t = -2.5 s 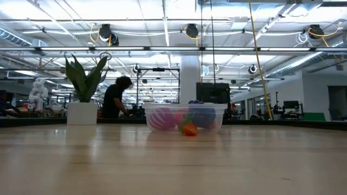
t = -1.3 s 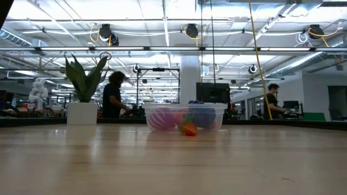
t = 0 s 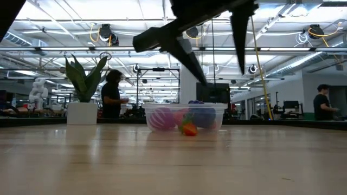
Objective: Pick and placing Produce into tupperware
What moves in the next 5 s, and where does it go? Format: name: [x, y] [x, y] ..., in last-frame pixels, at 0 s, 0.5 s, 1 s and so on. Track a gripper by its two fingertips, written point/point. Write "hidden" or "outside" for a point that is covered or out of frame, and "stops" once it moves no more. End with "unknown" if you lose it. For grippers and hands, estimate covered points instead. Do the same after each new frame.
small red toy strawberry: [189, 129] [189, 129] [189, 129] [189, 129] [189, 129] [189, 129] [192, 129] [198, 128] [203, 129] [205, 121] [206, 85]
robot's left gripper: [211, 82]/[246, 69] [190, 111]/[223, 106] [187, 118]/[219, 115] [180, 120]/[210, 119] [180, 131]/[209, 131] [179, 130]/[208, 130] [187, 131]/[203, 131] [192, 131]/[201, 131] [199, 131]/[208, 130] [201, 127]/[211, 126] [201, 84]/[212, 82]

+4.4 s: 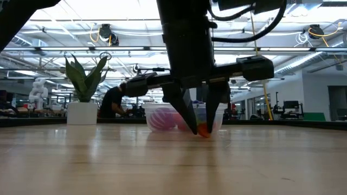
small red toy strawberry: [204, 129] [210, 87] [191, 78] [183, 85] [178, 91] [178, 95] [177, 99] [180, 100] [182, 101] [182, 101] [178, 120]
robot's left gripper: [199, 131]/[209, 130] [206, 91]/[216, 89] [185, 79]/[194, 79] [175, 88]/[182, 89] [173, 90]/[180, 91] [174, 95]/[180, 96] [174, 99]/[181, 100] [176, 101]/[183, 102] [178, 102]/[185, 103] [178, 102]/[185, 103] [172, 101]/[185, 103]
robot's right gripper: outside outside outside outside outside outside outside outside outside/[295, 2] stops

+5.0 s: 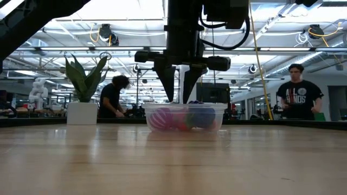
robot's left gripper: [172, 101]/[185, 103] [169, 75]/[182, 76] [164, 15]/[175, 12] outside outside outside [79, 34]/[85, 29] [69, 53]/[75, 49] [72, 51]/[77, 48] [74, 58]/[80, 55] [88, 77]/[92, 71]
robot's right gripper: outside/[297, 1] outside/[297, 1] outside outside outside outside outside outside outside/[289, 2] [289, 3]/[288, 6] [286, 23]/[285, 26]

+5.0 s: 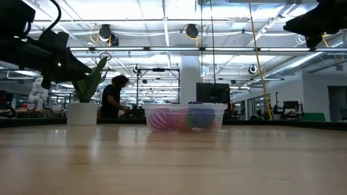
robot's left gripper: [88, 77]/[92, 71] [96, 81]/[100, 77] [101, 80]/[105, 76] [96, 64]/[100, 60] [85, 64]/[88, 60] [85, 71]/[88, 66] [88, 70]/[90, 65] stops
robot's right gripper: [286, 23]/[285, 26] [280, 39]/[278, 42] [271, 51]/[270, 52] [272, 42]/[271, 43] [271, 36]/[271, 38] [269, 40]/[269, 42] [268, 55]/[267, 56] stops

